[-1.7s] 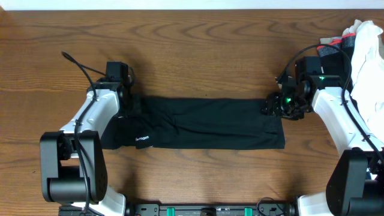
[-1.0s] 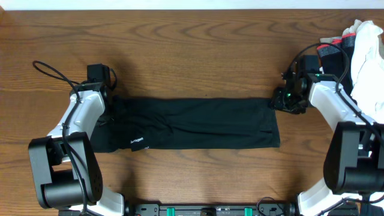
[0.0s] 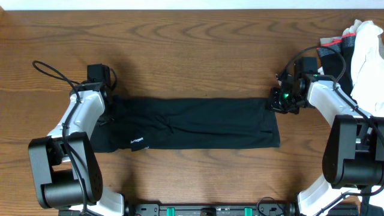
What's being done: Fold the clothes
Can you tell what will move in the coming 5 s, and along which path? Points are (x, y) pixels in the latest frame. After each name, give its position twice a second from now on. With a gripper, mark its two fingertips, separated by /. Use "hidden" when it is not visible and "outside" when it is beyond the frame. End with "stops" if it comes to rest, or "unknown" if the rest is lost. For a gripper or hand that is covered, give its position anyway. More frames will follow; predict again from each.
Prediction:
black shirt with white logo: (186, 124) (187, 122) (187, 122) (186, 123) (186, 123) (188, 124) (188, 124) (188, 124) (191, 123) (201, 122) (213, 120)
robot's left gripper: (111, 117)/(111, 117) (111, 119)/(111, 119) (106, 120)/(112, 117) (98, 112)/(110, 107) (99, 112)/(111, 107) (100, 116)/(112, 111) (100, 124)/(113, 118) (79, 124)/(104, 113) (73, 127)/(107, 112) stops
robot's right gripper: (267, 106)/(267, 106) (287, 96)/(287, 96) (274, 104)/(284, 108) (265, 115)/(270, 117) (274, 119)/(276, 119) (283, 113)/(297, 120) (274, 116)/(289, 123) (265, 122)/(275, 125) (270, 123)/(270, 123) (310, 110)/(310, 110) (313, 92)/(313, 92)

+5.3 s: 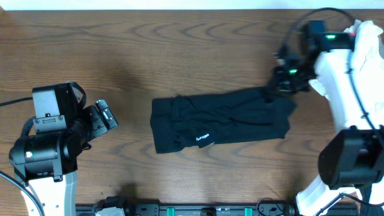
black shirt with white logo: (221, 119) (213, 119) (210, 119) (210, 119) (210, 119) (210, 119) (210, 119) (211, 119) (216, 119) (212, 122) (177, 125)
robot's left gripper: (73, 127)/(107, 112) (73, 127)/(107, 112) (73, 127)/(107, 112) (73, 127)/(107, 112) (73, 124)/(107, 108) (74, 121)/(107, 103) (120, 127)/(144, 114) (147, 135)/(166, 125) (171, 122)/(183, 116) (179, 129)/(180, 128) (133, 125)/(133, 125)
robot's right gripper: (268, 93)/(268, 93) (216, 111)/(216, 111) (226, 101)/(228, 101) (219, 111)/(219, 111) (184, 112)/(186, 111) (238, 97)/(245, 97) (245, 96)/(252, 96) stops

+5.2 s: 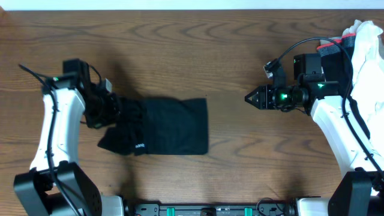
black shirt with white logo: (157, 126) (151, 120) (155, 121) (159, 122) (161, 123) (161, 123) (161, 123) (161, 123) (162, 123) (163, 122) (169, 124)
robot's left gripper: (121, 117)/(122, 116) (145, 101)/(146, 100) (162, 116)/(173, 117) (149, 102)/(167, 102) (148, 115)/(151, 115) (158, 135)/(160, 135) (143, 137)/(148, 137) (139, 137)/(147, 135) (120, 111)/(143, 103) (137, 116)/(153, 110) (151, 119)/(154, 118)
robot's right gripper: (246, 98)/(252, 98) (246, 98)/(251, 98) (246, 98)/(252, 98) (245, 98)/(252, 99) (245, 100)/(252, 100) (245, 100)/(252, 100) (245, 100)/(252, 101) (246, 100)/(252, 101) (242, 104)/(255, 104) stops

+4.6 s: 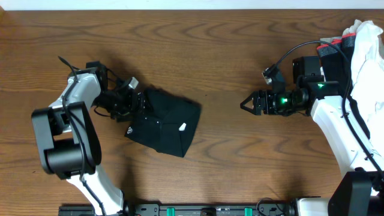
black shirt with white logo: (163, 122) (159, 116) (112, 84) (87, 86) (83, 89) (88, 92) (95, 95) (101, 98) stops
robot's left gripper: (140, 117)/(153, 112) (151, 117)/(153, 115) (88, 90)/(90, 86) (70, 107)/(69, 102) (74, 113)/(74, 108) (90, 111)/(90, 107) (97, 123)/(97, 105) (78, 138)/(83, 110) (75, 105)/(95, 84) (114, 97)/(147, 113) (117, 106)/(149, 124)
robot's right gripper: (241, 105)/(256, 106) (242, 105)/(259, 105) (242, 105)/(259, 106) (243, 109)/(259, 110) (243, 109)/(260, 110) (244, 109)/(261, 110) (244, 109)/(261, 110) (244, 108)/(261, 110) (249, 102)/(267, 103) (294, 100)/(335, 88) (310, 154)/(360, 141)

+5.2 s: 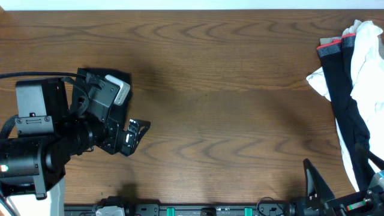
robot's left gripper: (117, 106)/(149, 124) (117, 106)/(149, 124) (117, 106)/(148, 124) (117, 106)/(148, 124) (117, 106)/(148, 124) (117, 106)/(149, 124) (106, 101)/(143, 124) (117, 119)/(150, 136) (124, 126)/(154, 139) (124, 122)/(153, 134) (124, 122)/(153, 134)
robot's right gripper: (305, 158)/(353, 143) (300, 156)/(344, 145) (277, 142)/(309, 138) (270, 146)/(299, 142) stops

